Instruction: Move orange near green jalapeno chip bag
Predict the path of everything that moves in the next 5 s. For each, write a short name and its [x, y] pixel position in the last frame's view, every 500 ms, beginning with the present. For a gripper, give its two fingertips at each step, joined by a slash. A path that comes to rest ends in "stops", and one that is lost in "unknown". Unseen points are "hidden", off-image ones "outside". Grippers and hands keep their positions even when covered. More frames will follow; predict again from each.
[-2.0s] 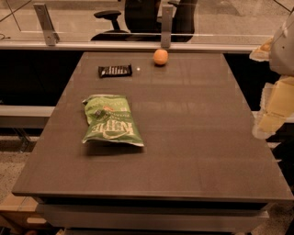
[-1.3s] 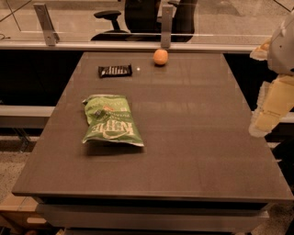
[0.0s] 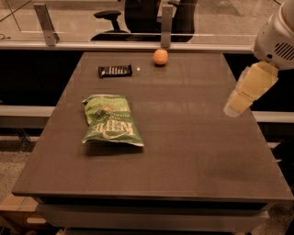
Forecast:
robot gripper: [230, 114]/[252, 48] [208, 100]/[243, 48] [192, 80]/[233, 40] [183, 62]/[224, 31] [177, 51]/[216, 28] [177, 51]/[211, 29] [174, 50]/[210, 28] [163, 56]/[198, 35] [153, 66]/[186, 47] [147, 71]/[178, 53] [147, 65]/[177, 49]

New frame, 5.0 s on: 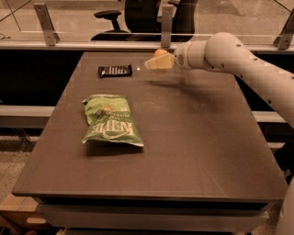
orange: [160, 57] [160, 57] [160, 57] [160, 57] [160, 57] [160, 57] [160, 57] [158, 57] [157, 57] [156, 51] [154, 45]
robot gripper: [147, 65]/[177, 49] [145, 64]/[175, 48] [142, 66]/[173, 50] [143, 64]/[172, 48] [143, 60]/[170, 46] [148, 57]/[163, 49] [149, 56]/[160, 51] [148, 56]/[159, 51] [147, 56]/[158, 50] [146, 50]/[156, 44] [143, 44]/[154, 38]

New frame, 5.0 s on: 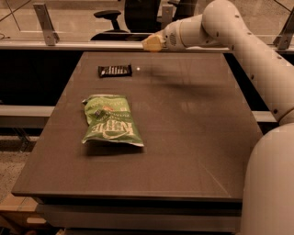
orange: [154, 45] [148, 44] [145, 46] [145, 53] [150, 60] [153, 70] [157, 82] [159, 92] [157, 101] [150, 106] [147, 107]
robot gripper: [143, 44]/[154, 38] [137, 44]/[147, 37] [133, 46]/[143, 38] [133, 53]/[144, 43] [137, 61]/[148, 51] [139, 72]/[151, 62] [143, 85]/[155, 74] [146, 95]/[157, 84] [144, 104]/[153, 94] [137, 109]/[147, 97] [135, 111]/[144, 99]

